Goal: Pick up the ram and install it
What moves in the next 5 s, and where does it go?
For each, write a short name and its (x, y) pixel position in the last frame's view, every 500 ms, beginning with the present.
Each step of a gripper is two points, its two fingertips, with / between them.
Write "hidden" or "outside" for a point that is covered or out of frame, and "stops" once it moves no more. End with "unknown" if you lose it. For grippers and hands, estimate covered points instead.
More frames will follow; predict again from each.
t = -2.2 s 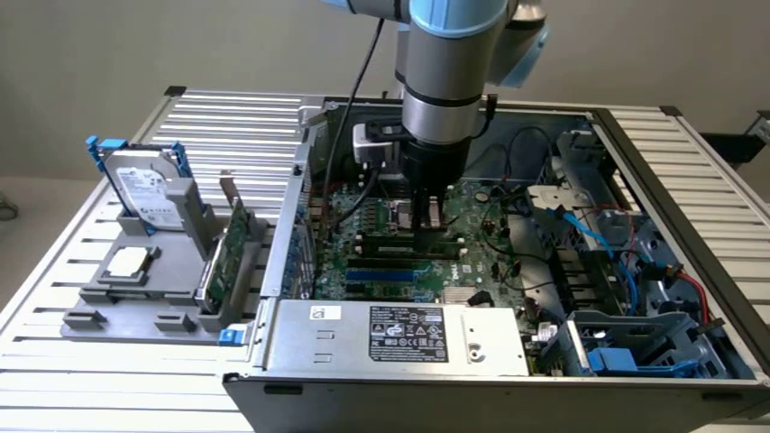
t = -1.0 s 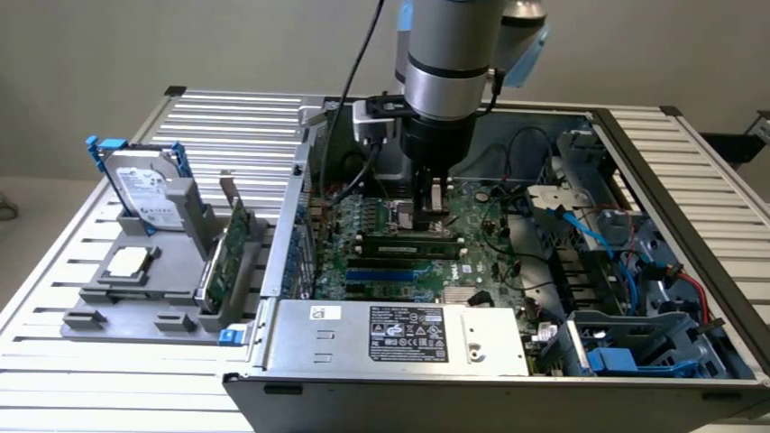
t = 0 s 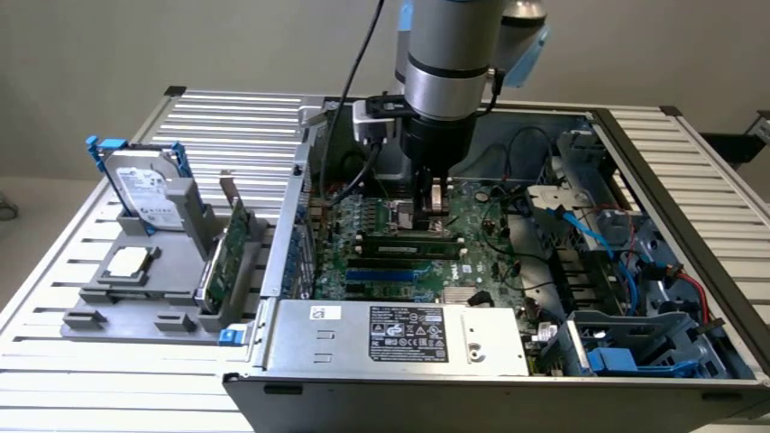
gripper: (420, 225)/(420, 225) (420, 225)/(420, 225) (418, 226)/(418, 226) (417, 230)/(417, 230) (415, 232)/(416, 233) (414, 234)/(414, 235) (410, 235)/(410, 236) (404, 236)/(404, 236) stops

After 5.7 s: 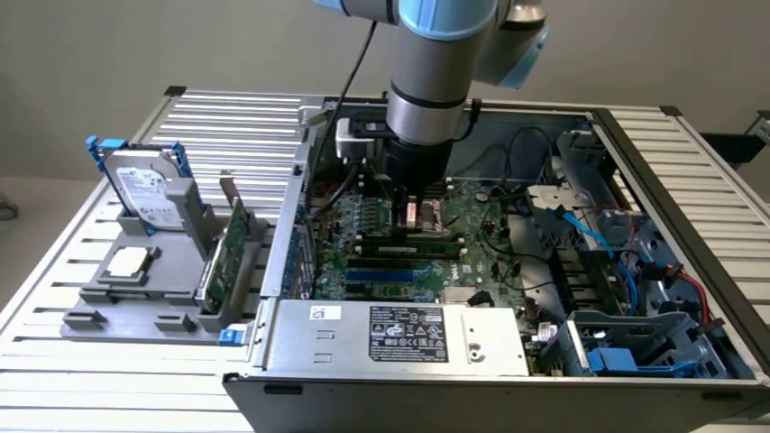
gripper: (397, 237)/(397, 237) (397, 238)/(397, 238) (397, 239)/(397, 239) (396, 239)/(396, 240) (398, 234)/(398, 235) (411, 233)/(411, 233) (419, 233)/(419, 233) (423, 233)/(423, 234) (428, 236)/(428, 236) stops

